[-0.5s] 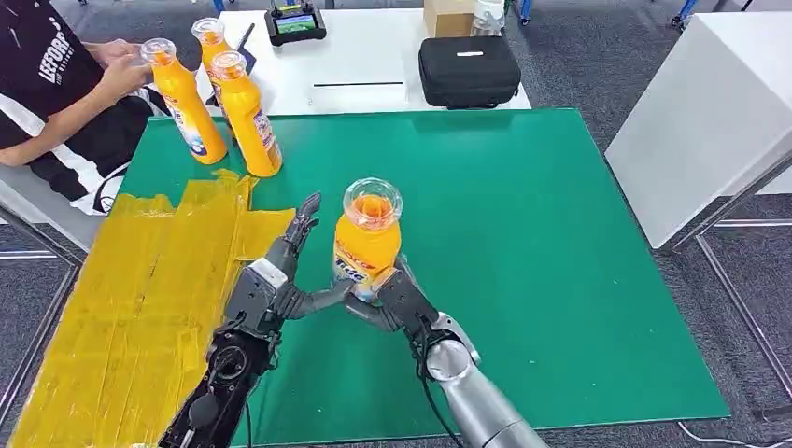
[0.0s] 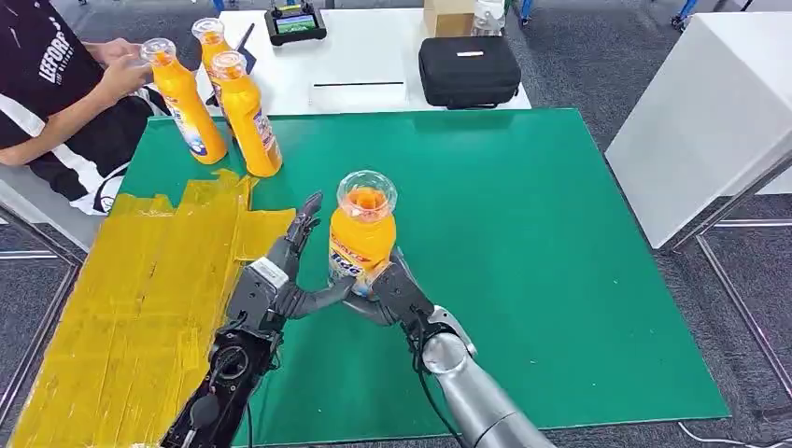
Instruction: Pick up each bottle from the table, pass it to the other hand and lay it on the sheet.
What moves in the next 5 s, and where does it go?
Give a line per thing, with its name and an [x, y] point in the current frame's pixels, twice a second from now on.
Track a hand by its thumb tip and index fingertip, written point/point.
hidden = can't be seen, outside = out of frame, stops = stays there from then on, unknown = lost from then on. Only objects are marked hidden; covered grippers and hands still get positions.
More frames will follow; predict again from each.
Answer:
orange juice bottle: [363, 239] [344, 239] [325, 240] [315, 236] [301, 229] [261, 217] [215, 213] [204, 230] [200, 247] [212, 254] [223, 249]
left robot hand: [353, 281]/[319, 193] [346, 287]/[315, 208] [339, 292]/[310, 223] [336, 286]/[303, 226] [331, 266]/[289, 220] [292, 237]/[260, 198] [231, 232]/[233, 185] [204, 254]/[221, 206] [188, 275]/[219, 225] [202, 284]/[237, 229] [220, 280]/[254, 223]
right robot hand: [342, 295]/[385, 240] [330, 297]/[369, 244] [319, 300]/[352, 248] [315, 299]/[345, 247] [325, 297]/[355, 232] [374, 287]/[422, 202] [432, 274]/[506, 186] [450, 272]/[529, 185] [460, 270]/[540, 183] [457, 268]/[534, 180] [455, 266]/[531, 178]

